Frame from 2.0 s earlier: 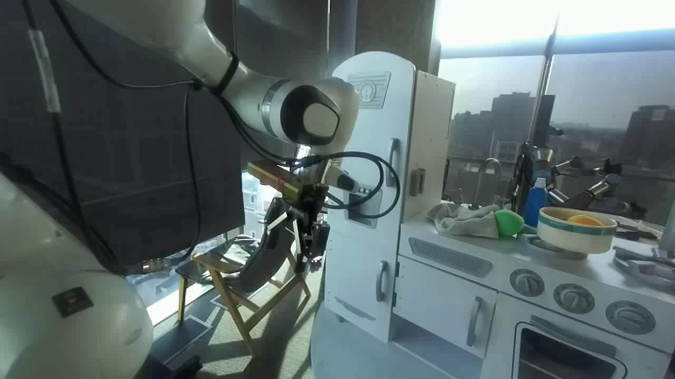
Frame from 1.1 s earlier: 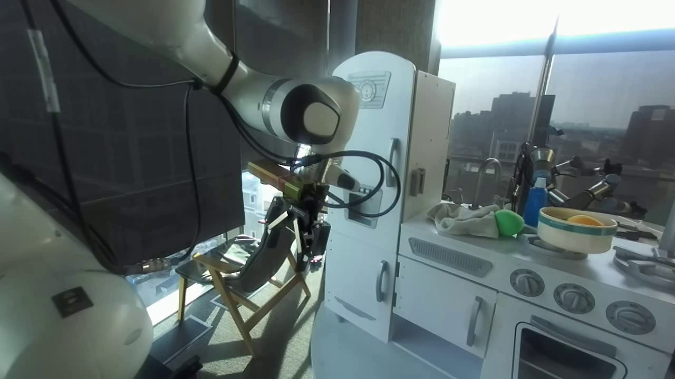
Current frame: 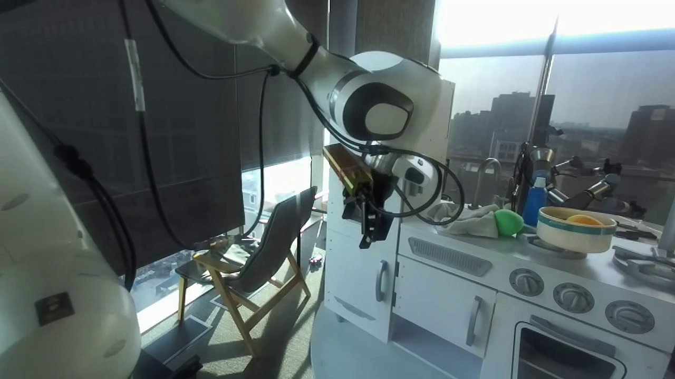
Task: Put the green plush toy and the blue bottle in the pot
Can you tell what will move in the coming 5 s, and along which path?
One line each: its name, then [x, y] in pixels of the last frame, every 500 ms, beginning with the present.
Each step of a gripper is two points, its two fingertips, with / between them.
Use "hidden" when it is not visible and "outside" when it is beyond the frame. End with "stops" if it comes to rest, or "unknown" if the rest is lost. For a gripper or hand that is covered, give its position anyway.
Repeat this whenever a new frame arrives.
gripper: [363, 249]/[346, 222] [430, 202]/[418, 173] [460, 186]/[454, 156] [469, 186]/[464, 157] [504, 165]/[500, 140] [498, 189]/[499, 171] [493, 198]/[496, 182] [508, 210]/[512, 192] [520, 217]/[525, 199] [519, 221]/[524, 205] [510, 225]/[515, 210]

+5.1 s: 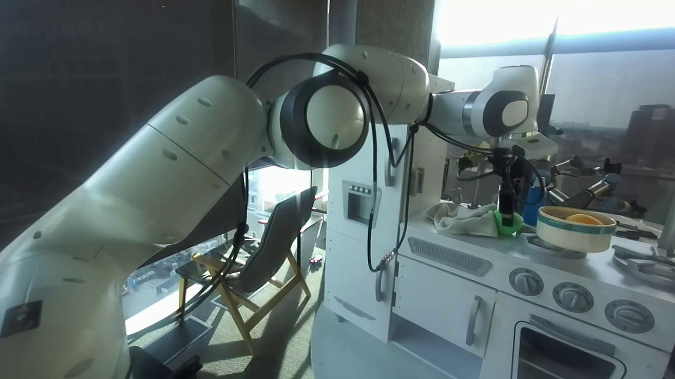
green plush toy: [507, 222] [508, 216] [533, 187] [559, 184] [568, 195] [571, 198] [572, 200] [571, 204] stops
gripper: [509, 226]/[513, 214] [512, 221]/[514, 215] [535, 184]/[536, 181] [568, 185]/[570, 181] [572, 200]/[575, 196] [577, 199]/[583, 190] [581, 193]/[597, 171] [557, 177]/[576, 155] [508, 177]/[535, 164] [497, 192]/[529, 184] [496, 197]/[532, 192]

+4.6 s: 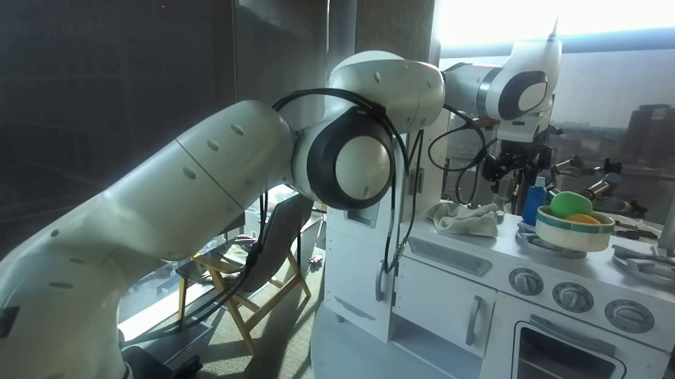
blue bottle: [535, 203] [535, 203] [535, 203] [534, 203] [532, 203] [535, 201] [539, 197] [554, 189] [568, 173] [563, 148] [586, 137]
gripper: [497, 193]/[531, 186] [496, 198]/[531, 193] [510, 204]/[548, 199] [512, 203]/[551, 198] [516, 205]/[541, 201] [527, 205]/[532, 204] [530, 203]/[534, 203] [538, 197]/[541, 196] [554, 171]/[557, 170] [546, 149]/[549, 148] [576, 142]/[578, 140]

